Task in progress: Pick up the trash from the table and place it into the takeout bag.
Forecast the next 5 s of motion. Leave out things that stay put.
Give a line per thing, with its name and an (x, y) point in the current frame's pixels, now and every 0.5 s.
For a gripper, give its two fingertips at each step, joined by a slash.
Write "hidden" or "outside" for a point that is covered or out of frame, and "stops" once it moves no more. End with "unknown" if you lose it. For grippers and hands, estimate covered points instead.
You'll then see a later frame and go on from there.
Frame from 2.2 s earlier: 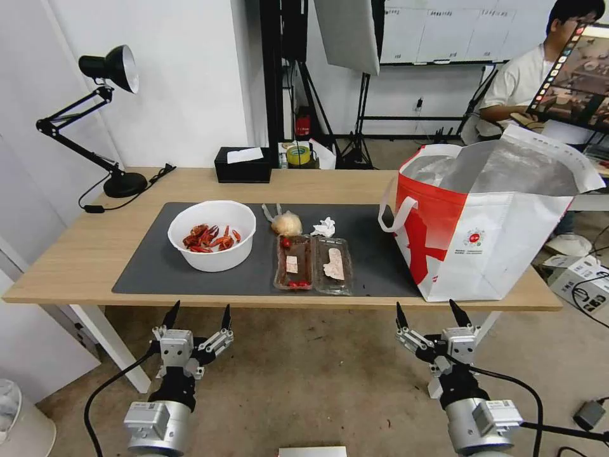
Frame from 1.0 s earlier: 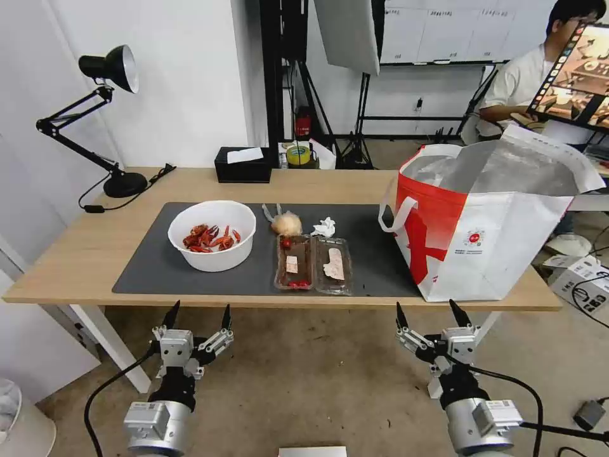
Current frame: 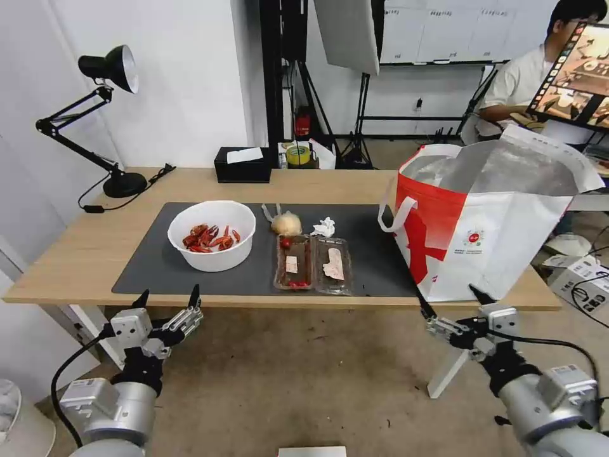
robot's left gripper: (147, 294)/(198, 286) (153, 295)/(204, 288) (173, 302)/(221, 297) (211, 300)/(252, 291) (250, 298)/(280, 281) (209, 289)/(249, 285) (195, 292)/(237, 288) (182, 295)/(226, 292) (173, 307)/(218, 303) (170, 312)/(215, 307) (167, 313)/(213, 308)
robot's right gripper: (465, 292)/(416, 299) (448, 294)/(405, 298) (449, 295)/(405, 299) (450, 295)/(406, 300) (450, 295)/(406, 300) (401, 299)/(382, 280) (356, 303)/(347, 275) (337, 300)/(329, 269) (326, 298)/(320, 264) stops

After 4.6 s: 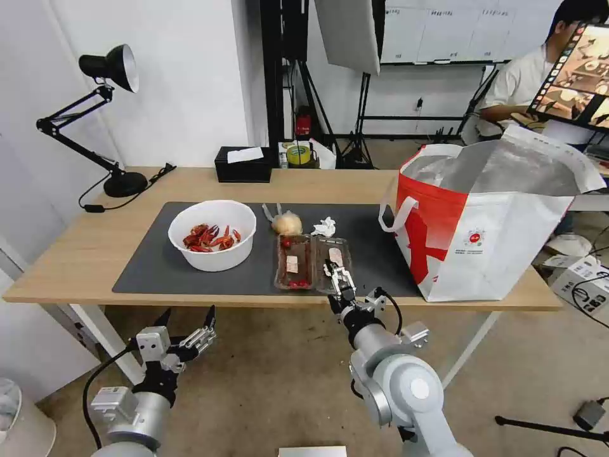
robot's right gripper: (329, 297)/(325, 262) (324, 296)/(322, 262) (323, 298)/(320, 263) (320, 298)/(318, 263) (319, 297)/(316, 263) (319, 296)/(317, 262) (319, 294)/(317, 260) (319, 294)/(317, 259) (326, 291)/(323, 258) (336, 285)/(333, 252) (339, 256)/(333, 223)

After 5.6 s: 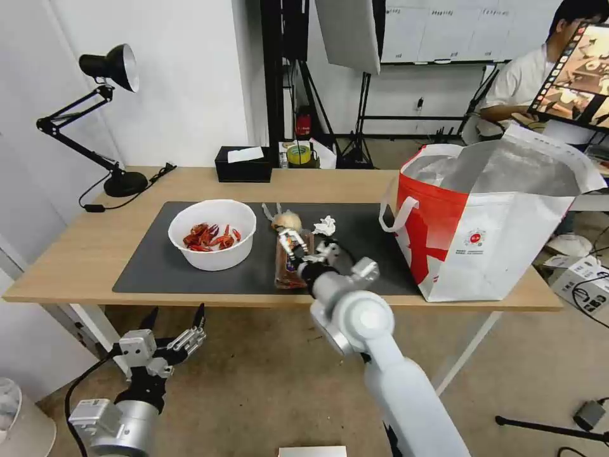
robot's left gripper: (155, 311)/(203, 306) (155, 311)/(202, 306) (160, 304)/(207, 300) (162, 301)/(208, 297) (165, 295)/(210, 292) (180, 287)/(221, 285) (218, 274)/(244, 262) (234, 264)/(256, 249) (241, 263)/(262, 247) (245, 261)/(267, 246) (257, 263)/(279, 248)
robot's right gripper: (287, 259)/(271, 228) (310, 236)/(285, 214) (306, 203)/(290, 209) (290, 231)/(290, 231) (294, 233)/(294, 233) (297, 236)/(297, 236) (295, 238)/(295, 238) (295, 239)/(295, 239) (297, 243)/(297, 243) (298, 237)/(298, 237) (297, 235)/(297, 235)

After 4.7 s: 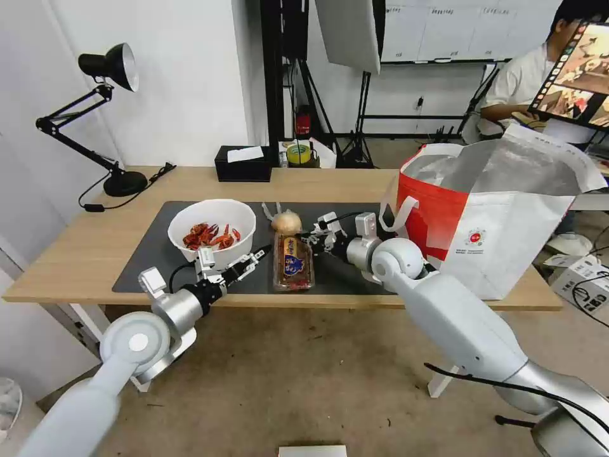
clear plastic clamshell box: (293, 262) (293, 262) (293, 262) (293, 262) (293, 262) (293, 262) (293, 262) (293, 260) (292, 258) (293, 244) (293, 213)
robot's left gripper: (250, 261)/(272, 247) (262, 265)/(284, 252) (264, 271)/(289, 258) (266, 271)/(292, 259) (270, 270)/(295, 258) (271, 274)/(297, 263) (276, 273)/(298, 264) (283, 270)/(292, 267) (285, 267)/(285, 267) (284, 256)/(284, 256) (279, 234)/(280, 234)
robot's right gripper: (297, 236)/(297, 236) (297, 235)/(297, 235) (299, 236)/(299, 236) (300, 238)/(300, 238) (301, 237)/(301, 237) (302, 237)/(302, 237) (304, 237)/(304, 237) (303, 236)/(303, 236) (305, 236)/(305, 236) (327, 224)/(327, 224) (364, 248)/(364, 248)

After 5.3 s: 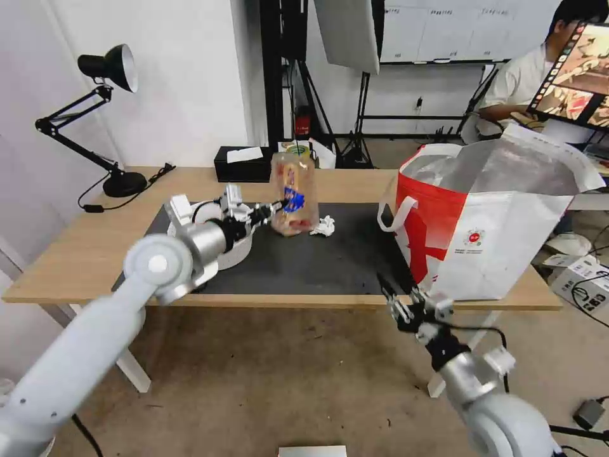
clear plastic clamshell box: (294, 194) (358, 148) (428, 117) (471, 116) (481, 136) hidden hidden hidden hidden hidden hidden
robot's left gripper: (287, 201)/(288, 201) (348, 154)/(348, 154) (426, 121)/(426, 121) (465, 129)/(465, 129) (467, 151)/(474, 152) (440, 145)/(478, 145) (338, 141)/(381, 154) (227, 183)/(270, 197) (183, 213)/(228, 224) (157, 272)/(201, 276) (155, 279)/(199, 283)
robot's right gripper: (394, 274)/(379, 279) (406, 292)/(370, 301) (403, 300)/(364, 311) (405, 299)/(364, 310) (405, 297)/(365, 309) (405, 296)/(364, 307) (421, 291)/(379, 301) (433, 281)/(390, 290) (443, 282)/(399, 290) (445, 279)/(401, 287) (431, 293)/(389, 303)

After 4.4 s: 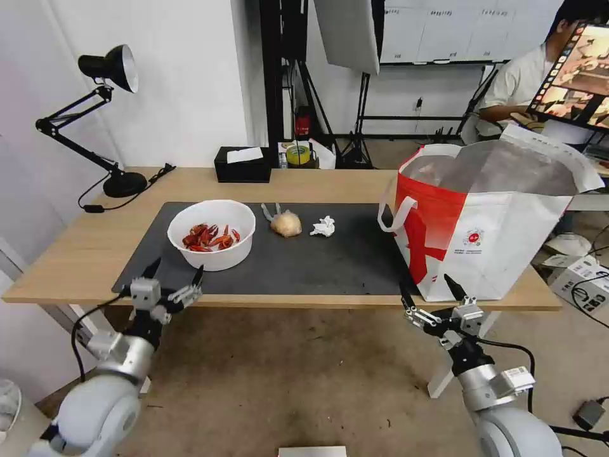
robot's left gripper: (158, 264)/(203, 269) (156, 278)/(200, 282) (158, 281)/(201, 285) (159, 283)/(202, 287) (159, 282)/(202, 287) (155, 283)/(198, 288) (155, 284)/(198, 288) (156, 285)/(199, 289) (160, 286)/(202, 290) (163, 284)/(205, 289) (166, 285)/(208, 290)
robot's right gripper: (445, 278)/(401, 286) (434, 290)/(392, 300) (427, 294)/(385, 304) (420, 289)/(378, 301) (385, 258)/(345, 275) (355, 220)/(319, 238) (353, 206)/(317, 215) (354, 213)/(321, 220) (350, 221)/(318, 226) (347, 222)/(315, 226) (345, 221)/(313, 226)

